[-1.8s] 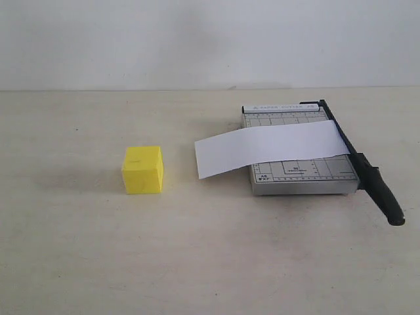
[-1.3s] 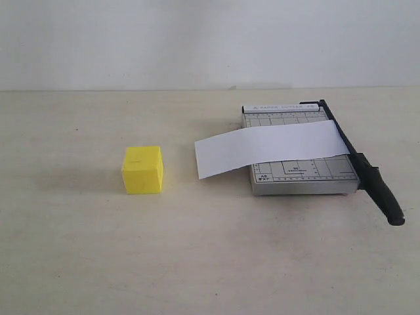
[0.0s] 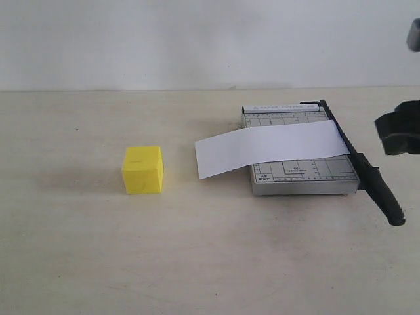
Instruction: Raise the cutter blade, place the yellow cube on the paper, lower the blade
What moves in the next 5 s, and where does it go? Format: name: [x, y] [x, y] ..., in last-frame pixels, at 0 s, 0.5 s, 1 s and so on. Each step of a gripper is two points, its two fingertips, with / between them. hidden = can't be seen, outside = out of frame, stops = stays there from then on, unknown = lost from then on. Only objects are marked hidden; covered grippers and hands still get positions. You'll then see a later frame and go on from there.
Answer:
black cutter blade arm: [367, 170] [367, 170] [367, 170] [369, 157] [372, 136] [372, 132] [373, 128] stops
robot's right gripper: [408, 127]/outside [380, 169]/outside [376, 184]/[414, 177] [380, 194]/[397, 192] [394, 144]/[412, 141] [394, 139]/[413, 136] [395, 129]/[416, 125] [385, 90]/outside outside outside outside

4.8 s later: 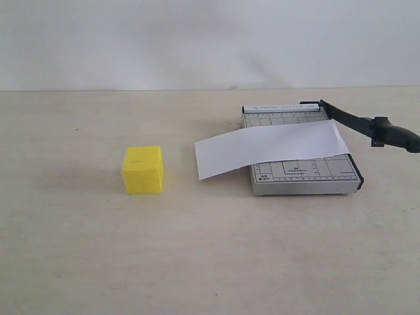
robot's left gripper: outside outside outside outside outside [133, 84]/[135, 85] [221, 97]/[223, 99] [234, 111]/[236, 113] [267, 122]/[268, 124] [270, 137]/[271, 138] [270, 145]/[272, 146]

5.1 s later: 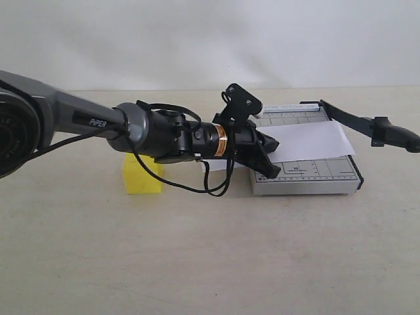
white paper strip: [276, 145] [281, 145] [283, 144] [283, 144] [283, 144] [285, 144] [290, 144] stops
robot's left gripper: [273, 144]/[275, 146] [280, 145]/[282, 146] [284, 141]/[286, 142] [269, 114]/[271, 116] [263, 129]/[264, 130] [270, 138]/[272, 139] [278, 141]/[280, 142] [288, 134]/[289, 135] [217, 85]/[234, 95] [126, 107]/[150, 118] [65, 164]/[112, 160]

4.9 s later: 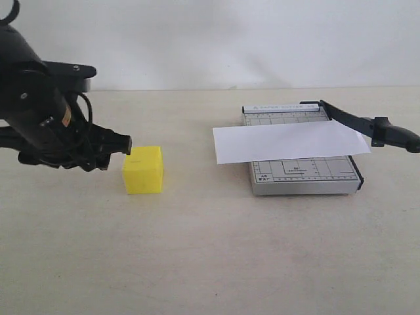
yellow cube: [142, 170] [142, 170] [142, 170] [142, 170] [142, 170] [142, 170] [142, 170] [142, 170] [155, 143] [229, 103] [267, 115]
robot's left gripper: [58, 161]/[106, 163] [92, 129]/[135, 119] [108, 126]/[154, 116] [106, 154]/[159, 148] [116, 150]/[166, 148] [111, 150]/[162, 151] [118, 157]/[167, 157] [121, 164]/[169, 163] [127, 152]/[162, 154] [220, 82]/[253, 84] [261, 107]/[294, 111]

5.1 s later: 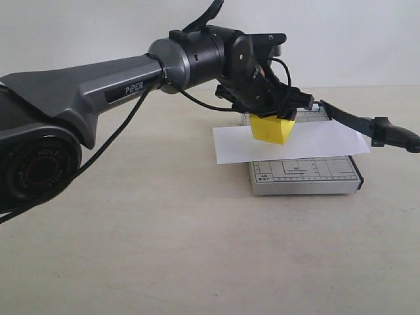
yellow cube: [272, 121] [278, 125] [278, 127] stops
robot's left gripper: [261, 110]/[294, 115] [267, 114]/[301, 120] [267, 114]/[300, 120] [267, 119]/[300, 125] [269, 119]/[301, 125] [269, 118]/[302, 124] [271, 107]/[308, 114] [270, 32]/[313, 39] outside outside [121, 33]/[155, 44]

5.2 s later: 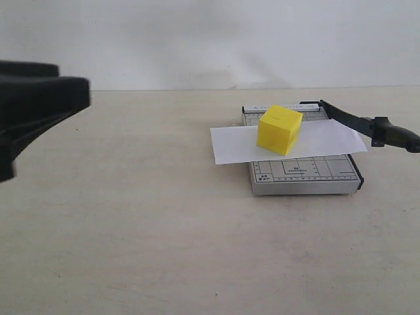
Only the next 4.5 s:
robot's left gripper: [53, 76]/[85, 92] outside outside outside outside outside outside stops
robot's right gripper: outside outside outside outside outside outside outside outside outside [405, 85]/outside

